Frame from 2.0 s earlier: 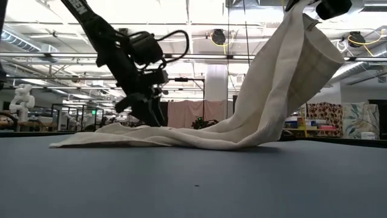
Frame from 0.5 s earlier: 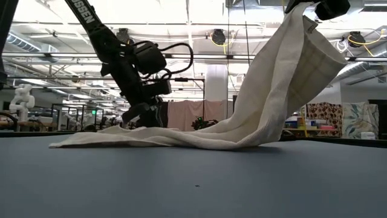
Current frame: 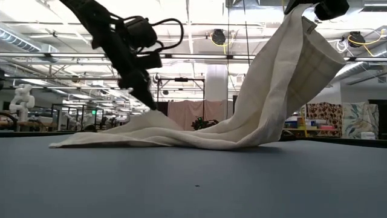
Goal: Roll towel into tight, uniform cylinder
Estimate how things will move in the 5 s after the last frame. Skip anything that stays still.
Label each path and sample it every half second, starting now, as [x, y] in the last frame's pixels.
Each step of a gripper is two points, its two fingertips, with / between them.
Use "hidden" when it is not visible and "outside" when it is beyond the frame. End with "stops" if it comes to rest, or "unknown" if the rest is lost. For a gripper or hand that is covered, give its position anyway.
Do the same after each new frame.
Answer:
cream towel: [236, 111] [227, 111] [231, 112] [235, 113] [235, 114] [235, 115] [228, 115] [217, 114] [206, 111] [196, 92] [197, 68]
robot's left gripper: [155, 108]/[155, 108] [112, 94]/[112, 94] [102, 125]/[97, 123] [134, 118]/[128, 118] [142, 124]/[141, 125] [145, 119]/[146, 120] [138, 132]/[138, 136] [131, 123]/[131, 123] [102, 62]/[101, 61] [120, 22]/[121, 22] [130, 24]/[130, 24]
robot's right gripper: [287, 17]/[287, 17] [286, 19]/[286, 19] [285, 19]/[285, 19] [283, 21]/[283, 21] [275, 28]/[275, 28] [270, 25]/[270, 25] [270, 24]/[270, 24] [271, 24]/[271, 24] [273, 20]/[273, 20] outside outside

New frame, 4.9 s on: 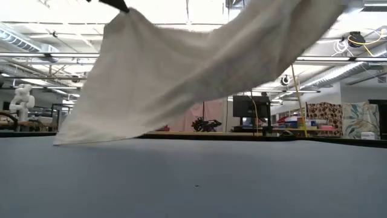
cream towel: [192, 68] [215, 70] [197, 97] [197, 128] [205, 125] [214, 121] [220, 119] [217, 124] [214, 128] [212, 131] [212, 131]
robot's left gripper: [129, 13]/[129, 13] outside [128, 35]/[129, 34] [139, 61]/[139, 60] [122, 67]/[122, 67] [135, 71]/[135, 71] [116, 67]/[116, 67] [95, 72]/[95, 72] [79, 81]/[79, 80] [78, 90]/[78, 89] [80, 90]/[80, 90]
robot's right gripper: outside outside [311, 18]/[311, 18] [327, 73]/[327, 73] [328, 31]/[328, 31] [323, 49]/[323, 49] [331, 51]/[331, 51] [345, 56]/[346, 57] outside [347, 73]/[362, 78] [329, 136]/[348, 143]

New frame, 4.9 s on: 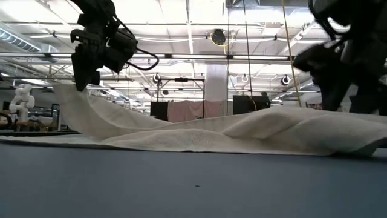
cream towel: [212, 131] [212, 131] [210, 130] [212, 131] [213, 130] [217, 125] [211, 116] [205, 121] [198, 126] [193, 129] [193, 129]
robot's left gripper: [80, 90]/[80, 90] [74, 88]/[73, 88] [78, 87]/[78, 87] [82, 88]/[82, 88] [85, 89]/[84, 88] [80, 86]/[80, 85] [90, 72]/[90, 72] stops
robot's right gripper: [326, 127]/[346, 135] [336, 127]/[338, 127] [344, 65]/[345, 65] [335, 131]/[352, 133] [326, 152]/[333, 155] [320, 88]/[320, 88] [325, 73]/[326, 73] [336, 93]/[338, 93] [350, 87]/[364, 87] [378, 120]/outside outside

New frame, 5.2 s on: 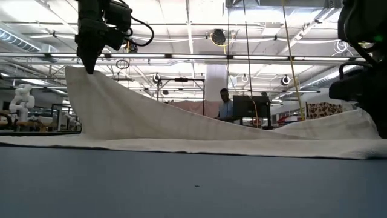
cream towel: [193, 129] [193, 132] [195, 133] [192, 136] [189, 133] [185, 126] [172, 122] [159, 118] [156, 117] [158, 117] [162, 120]
robot's left gripper: [90, 73]/[90, 73] [92, 74]/[92, 74] [91, 70]/[91, 70] [88, 65]/[89, 64] [93, 67]/[93, 67] [96, 59]/[96, 59] [100, 49]/[100, 49] [111, 47]/[111, 47] [109, 50]/[109, 49] stops
robot's right gripper: outside outside outside outside outside [376, 159]/[377, 159] [323, 136]/[323, 136] [308, 115]/[308, 115] [317, 115]/[329, 114] [352, 134]/[364, 131] [342, 147]/[343, 147]

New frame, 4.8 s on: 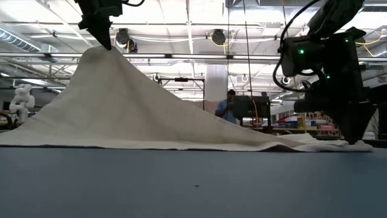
cream towel: [158, 117] [166, 124] [168, 120] [166, 123] [164, 128] [163, 130] [163, 130] [165, 130] [171, 128] [185, 119] [200, 111]
robot's left gripper: [109, 50]/[110, 50] [110, 50]/[110, 50] [116, 50]/[116, 50] [115, 50]/[116, 50] [118, 49]/[118, 49] [116, 48]/[116, 48] [112, 49]/[113, 49] [112, 50]/[112, 49] [112, 48]/[112, 48] [117, 48]/[117, 47] [94, 48]/[94, 47]
robot's right gripper: [355, 148]/[359, 147] [354, 105]/[355, 105] [356, 128]/[356, 128] [382, 116]/outside [350, 110]/[376, 114] [280, 95]/[296, 101] [253, 113]/[273, 123] [265, 139]/[278, 143] [305, 114]/[306, 114] [299, 81]/[299, 81] [350, 81]/[350, 81]

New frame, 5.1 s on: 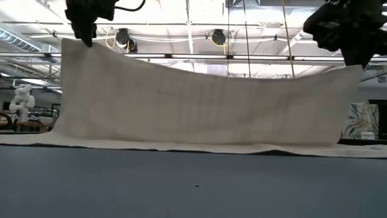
cream towel: [203, 109] [203, 109] [204, 110] [204, 110] [203, 111] [204, 115] [205, 119] [207, 123] [209, 123] [211, 123] [213, 124]
robot's left gripper: [90, 47]/[89, 46] [100, 47]/[100, 47] [98, 47]/[98, 47] [106, 51]/[106, 51] [133, 42]/[133, 42] [128, 57]/[128, 57] [109, 64]/[109, 63] [105, 76]/[105, 76] [99, 78]/[99, 78] [94, 77]/[94, 77] [95, 74]/[95, 74]
robot's right gripper: [356, 79]/[356, 79] [325, 78]/[325, 78] [360, 81]/[360, 81] [361, 88]/[361, 88] [304, 61]/[304, 61] [301, 68]/[301, 68] [311, 78]/[311, 78] [333, 92]/[333, 92] [355, 92]/[355, 92] [351, 81]/[351, 81] [374, 91]/[374, 91]

